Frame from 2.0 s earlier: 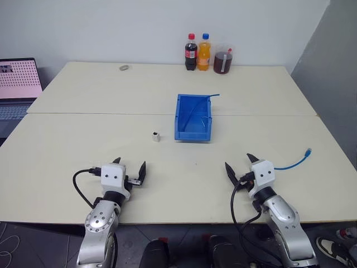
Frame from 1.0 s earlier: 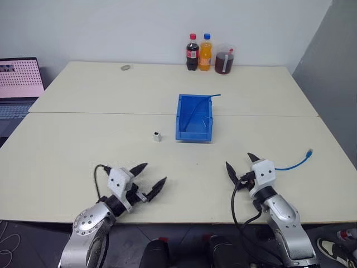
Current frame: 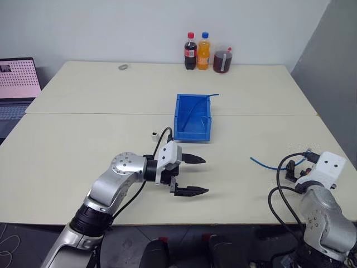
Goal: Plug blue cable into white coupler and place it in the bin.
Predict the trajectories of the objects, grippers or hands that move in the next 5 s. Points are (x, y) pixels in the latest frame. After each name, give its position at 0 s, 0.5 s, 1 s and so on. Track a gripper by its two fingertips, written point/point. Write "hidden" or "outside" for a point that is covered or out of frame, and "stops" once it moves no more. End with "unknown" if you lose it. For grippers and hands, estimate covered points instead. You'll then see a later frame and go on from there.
blue ethernet cable: (282, 164) (282, 164) (283, 164) (265, 161) (225, 168) (209, 171) (211, 170) (214, 169) (215, 168) (224, 167) (238, 154)
left gripper: (206, 162)/(209, 190) (206, 165)/(209, 194) (206, 165)/(209, 193) (186, 172)/(190, 199) (152, 176)/(159, 198) (143, 175)/(152, 193) (155, 170)/(162, 185) (167, 166)/(173, 177) (173, 167)/(176, 173) (183, 170)/(184, 174) (188, 163)/(189, 167)
right gripper: (291, 160)/(314, 166) (291, 157)/(306, 161) (294, 154)/(302, 157) (266, 150)/(270, 149) (211, 161)/(213, 159) (189, 169)/(191, 163) (193, 173)/(199, 161) (197, 177)/(206, 158) (200, 179)/(210, 159) (203, 191)/(213, 171) (200, 175)/(210, 161)

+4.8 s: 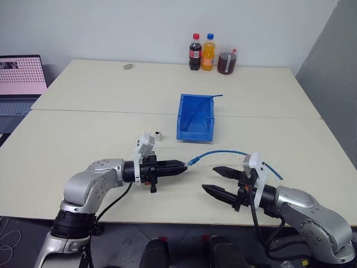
blue ethernet cable: (235, 156) (243, 151) (245, 150) (247, 148) (242, 152) (241, 153) (242, 152) (244, 152) (248, 155) (253, 159) (255, 161)
white coupler: (156, 137) (156, 137) (156, 137) (156, 137) (156, 137) (156, 137) (156, 137) (157, 138) (160, 142) (163, 146) (172, 158)
left gripper: (187, 164)/(188, 167) (189, 162)/(190, 166) (189, 163)/(191, 166) (190, 162)/(191, 166) (177, 163)/(182, 173) (142, 150)/(160, 160) (144, 137)/(165, 147) (156, 131)/(174, 140) (162, 138)/(174, 145) (168, 144)/(174, 150) (178, 158)/(181, 164)
right gripper: (202, 185)/(213, 169) (197, 160)/(207, 149) (195, 158)/(200, 152) (194, 157)/(196, 153) (192, 160)/(194, 156) (193, 159)/(195, 156) (194, 158)/(196, 155) (195, 158)/(198, 155) (198, 162)/(201, 158) (202, 166)/(204, 162) (203, 169)/(205, 165)

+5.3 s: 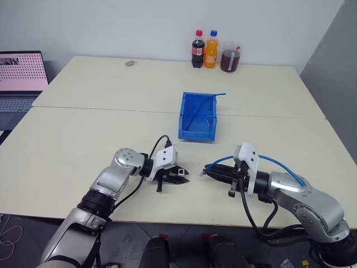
blue ethernet cable: (254, 162) (237, 152) (228, 153) (224, 152) (220, 152) (214, 149) (218, 149) (227, 139) (242, 100) (238, 115) (233, 130)
white coupler: (181, 173) (184, 172) (183, 172) (183, 172) (183, 173) (182, 173) (184, 175) (189, 164) (194, 121) (196, 121) (197, 123)
left gripper: (189, 173)/(190, 181) (191, 173)/(191, 181) (191, 173)/(191, 181) (190, 173)/(191, 181) (190, 173)/(191, 182) (189, 173)/(189, 182) (185, 170)/(186, 183) (177, 158)/(181, 178) (165, 133)/(177, 153) (159, 129)/(172, 148) (145, 128)/(160, 144)
right gripper: (203, 170)/(205, 166) (190, 166)/(191, 161) (185, 168)/(185, 163) (183, 169)/(184, 164) (181, 171)/(182, 166) (179, 172)/(180, 167) (182, 172)/(183, 167) (189, 159)/(189, 154) (198, 113)/(201, 108) (213, 119)/(221, 107) (239, 153)/(246, 135)

